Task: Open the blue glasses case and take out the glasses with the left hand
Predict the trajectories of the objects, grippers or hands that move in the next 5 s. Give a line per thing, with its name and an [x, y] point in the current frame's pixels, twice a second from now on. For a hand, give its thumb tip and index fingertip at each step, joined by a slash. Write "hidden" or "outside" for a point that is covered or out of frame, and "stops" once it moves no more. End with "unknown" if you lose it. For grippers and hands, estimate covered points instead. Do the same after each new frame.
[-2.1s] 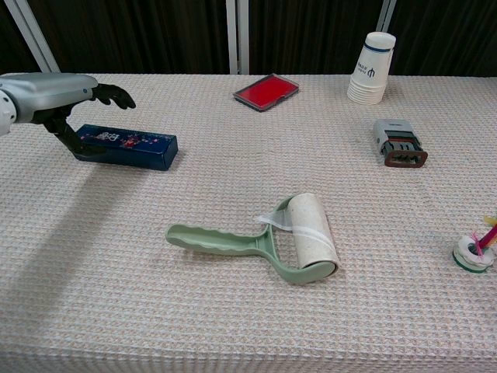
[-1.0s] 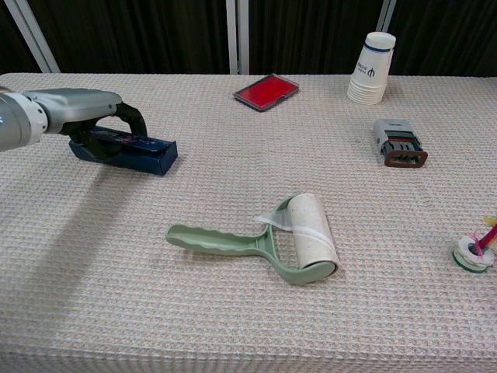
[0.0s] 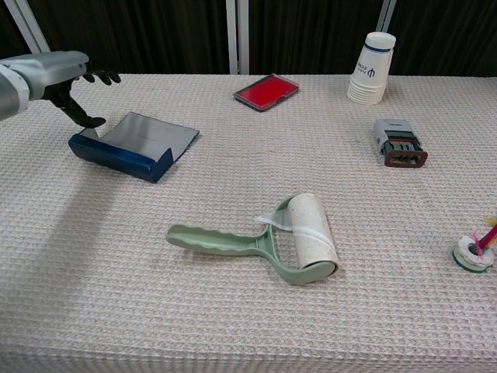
blue glasses case: [134, 147] [134, 147] [134, 147] [132, 148] [118, 152] [79, 150] [78, 151] [82, 159] [94, 174] stops
wire-framed glasses: hidden hidden hidden hidden [99, 155] [59, 144] [60, 144] [75, 148] [112, 155] stops
left robot hand: [103, 120]/[119, 81] [115, 142]/[133, 97] [162, 148]/[179, 126] [141, 138]/[151, 153] [94, 152]/[102, 163] [34, 127]/[43, 142] [40, 90]/[51, 107] [77, 102]/[84, 123] [141, 113]/[149, 138] [114, 129]/[127, 119] [113, 144]/[126, 133]

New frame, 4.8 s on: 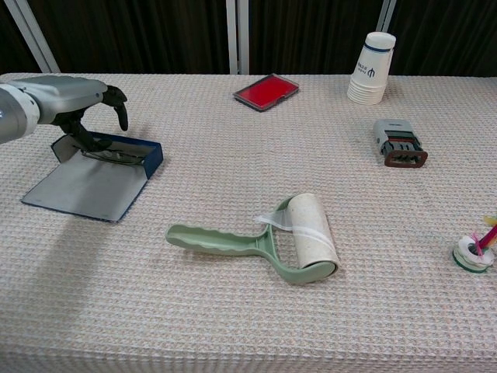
blue glasses case: [94, 174] [94, 174] [95, 173] [103, 163] [115, 146] [126, 146] stops
wire-framed glasses: [112, 155] [112, 155] [112, 154] [115, 143] [114, 147] [114, 159] [114, 159] [114, 159] [114, 162] [113, 159] [100, 174]
left robot hand: [109, 141]/[125, 129] [118, 148]/[128, 139] [118, 144]/[127, 137] [119, 131]/[127, 124] [124, 116]/[130, 105] [136, 114]/[147, 84] [112, 136]/[126, 113] [107, 153]/[117, 139] [110, 161]/[115, 156] [110, 156]/[114, 152] [92, 170]/[97, 165]

